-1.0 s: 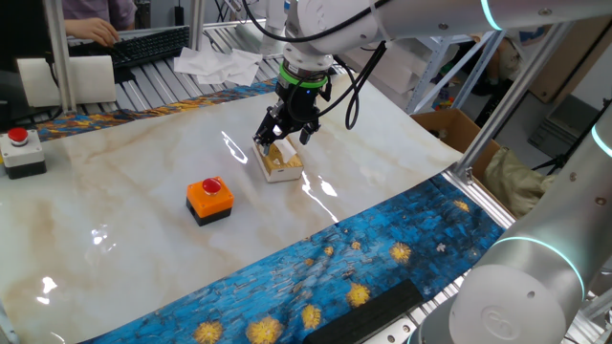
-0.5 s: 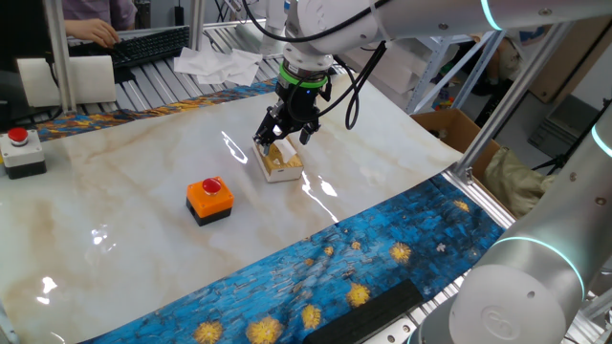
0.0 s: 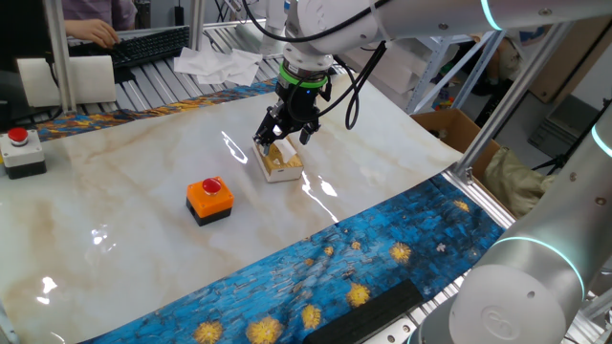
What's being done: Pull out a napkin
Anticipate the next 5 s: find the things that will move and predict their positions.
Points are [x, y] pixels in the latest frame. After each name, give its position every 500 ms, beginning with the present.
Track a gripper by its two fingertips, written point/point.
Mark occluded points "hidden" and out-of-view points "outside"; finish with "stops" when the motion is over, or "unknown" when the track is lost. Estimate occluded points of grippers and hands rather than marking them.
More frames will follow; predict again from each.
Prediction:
gripper: [263, 154]/[300, 144] [263, 154]/[299, 145] [270, 153]/[291, 152] [280, 154]/[280, 154] [280, 154]/[280, 154] [279, 154]/[279, 154] [281, 153]/[282, 154] [277, 142]/[289, 144] [266, 133]/[296, 135] stops

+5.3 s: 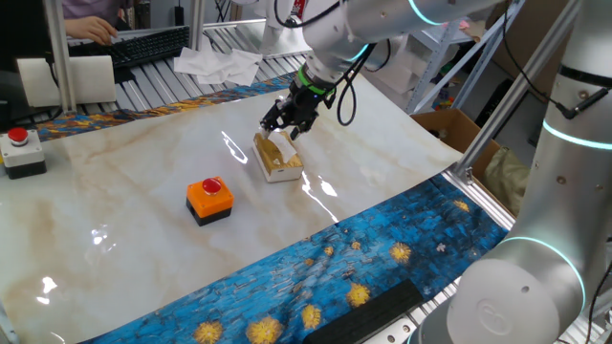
white paper napkin: [282, 146] [283, 147] [284, 148] [284, 147] [285, 144] [286, 141] [288, 134] [290, 132] [289, 147] [289, 163] [287, 177]
gripper: [263, 138]/[289, 139] [263, 141]/[288, 141] [263, 142]/[289, 144] [268, 147]/[281, 147] [274, 146]/[274, 146] [282, 133]/[282, 133] [294, 115]/[294, 115] [303, 113]/[303, 113] [297, 130]/[297, 130] [291, 149]/[291, 149] [297, 162]/[297, 162]

